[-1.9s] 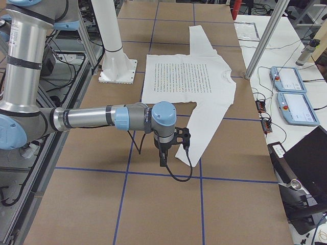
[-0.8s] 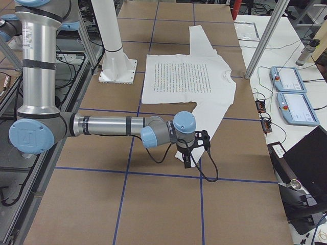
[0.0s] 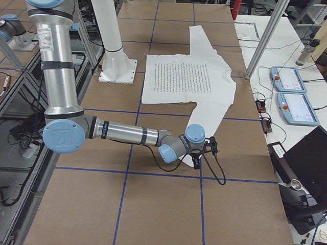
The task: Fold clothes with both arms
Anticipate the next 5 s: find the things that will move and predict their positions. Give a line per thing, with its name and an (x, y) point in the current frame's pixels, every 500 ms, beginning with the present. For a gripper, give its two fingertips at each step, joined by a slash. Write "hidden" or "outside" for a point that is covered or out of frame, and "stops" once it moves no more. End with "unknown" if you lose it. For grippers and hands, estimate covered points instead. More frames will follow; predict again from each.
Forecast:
white printed long-sleeve shirt: (193, 84) (193, 84) (193, 84) (193, 84) (193, 84) (193, 83) (192, 81) (192, 79) (191, 77) stops
robot's right gripper: (193, 151)/(195, 166) (190, 155)/(192, 169) (190, 156)/(191, 169) (192, 158)/(193, 166) (195, 157)/(195, 158) (200, 142)/(200, 142) (208, 107)/(208, 107) (207, 76)/(207, 76) (210, 54)/(210, 54) (206, 52)/(206, 52) (204, 50)/(204, 50)

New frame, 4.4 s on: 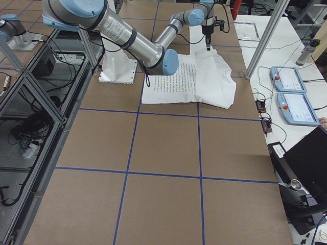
robot's left gripper: outside outside outside outside outside (193, 7)/(190, 11) (191, 17)/(189, 21) (190, 23)/(189, 27) (191, 25)/(190, 28) (190, 27)/(189, 29) (190, 28)/(189, 30)
robot's right gripper: (208, 51)/(208, 52) (205, 51)/(205, 51) (205, 47)/(204, 50) (210, 41)/(210, 49) (218, 55)/(220, 63) (222, 82)/(228, 92) (212, 104)/(219, 116) (205, 114)/(210, 127) (203, 115)/(209, 128) stops

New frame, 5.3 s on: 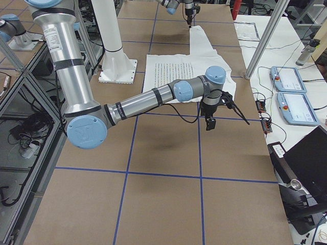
robot's left gripper: (190, 29)/(190, 29) (196, 24)/(196, 24) (208, 20)/(208, 20) (209, 20)/(209, 20) (206, 30)/(206, 30) (202, 42)/(202, 42) (196, 60)/(196, 60) (188, 70)/(188, 70) (183, 68)/(183, 71) (193, 49)/(191, 53) (204, 28)/(200, 33)
robot's right gripper: (202, 116)/(208, 130) (202, 116)/(208, 130) (202, 116)/(208, 129) (202, 116)/(208, 129) (202, 116)/(208, 129) (202, 116)/(207, 129) (202, 116)/(207, 129) (202, 116)/(207, 130) (203, 109)/(207, 122) (203, 87)/(207, 98) (202, 72)/(203, 80)

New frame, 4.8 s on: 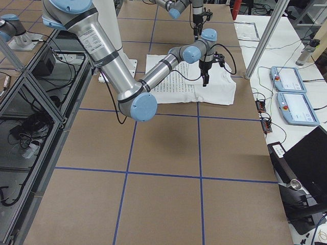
robot's left gripper: (200, 37)/(197, 41) (206, 22)/(201, 26) stops
robot's right gripper: (202, 77)/(204, 87) (200, 68)/(201, 75) (197, 71)/(198, 77) (196, 73)/(197, 78) (196, 74)/(197, 78) (196, 75)/(197, 77) (196, 76)/(196, 76) (199, 76)/(199, 76) (200, 77)/(200, 77) (197, 74)/(197, 77) (195, 74)/(195, 77)

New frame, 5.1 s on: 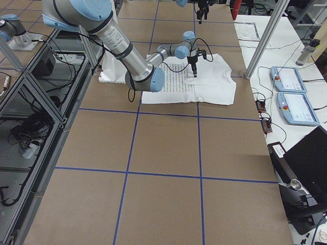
robot's left gripper: (205, 21)/(200, 25) (205, 21)/(200, 25) (205, 21)/(200, 25) (205, 21)/(200, 25) (205, 21)/(200, 25) (205, 21)/(200, 25) (205, 21)/(200, 25) (204, 20)/(200, 24) (192, 20)/(189, 23) (176, 29)/(174, 31) (161, 43)/(160, 46)
robot's right gripper: (195, 74)/(195, 78) (194, 75)/(195, 78) (194, 77)/(195, 78) (195, 76)/(195, 76) (197, 80)/(197, 80) (197, 89)/(197, 89) (197, 91)/(197, 91) (196, 84)/(197, 89) (181, 79)/(182, 89) (165, 81)/(165, 92) (157, 87)/(156, 97)

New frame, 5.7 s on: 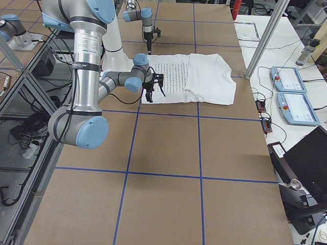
white printed long-sleeve shirt: (189, 79) (189, 79) (189, 79) (189, 79) (188, 79) (188, 79) (188, 79) (188, 79) (185, 77) (182, 76) (179, 75)
robot's left gripper: (151, 52)/(150, 55) (149, 55)/(148, 58) (148, 57)/(148, 58) (148, 57)/(148, 57) (148, 53)/(148, 53) (148, 53)/(148, 53) (148, 52)/(148, 52) (148, 52)/(148, 52) (148, 52)/(148, 52) (148, 51)/(148, 51) (143, 37)/(143, 38)
robot's right gripper: (153, 92)/(152, 102) (153, 92)/(151, 102) (153, 92)/(152, 102) (152, 93)/(151, 103) (149, 94)/(147, 105) (146, 93)/(144, 103) (146, 95)/(145, 103) (144, 98)/(143, 105) (144, 99)/(143, 104) (142, 100)/(142, 100) (135, 88)/(135, 89)

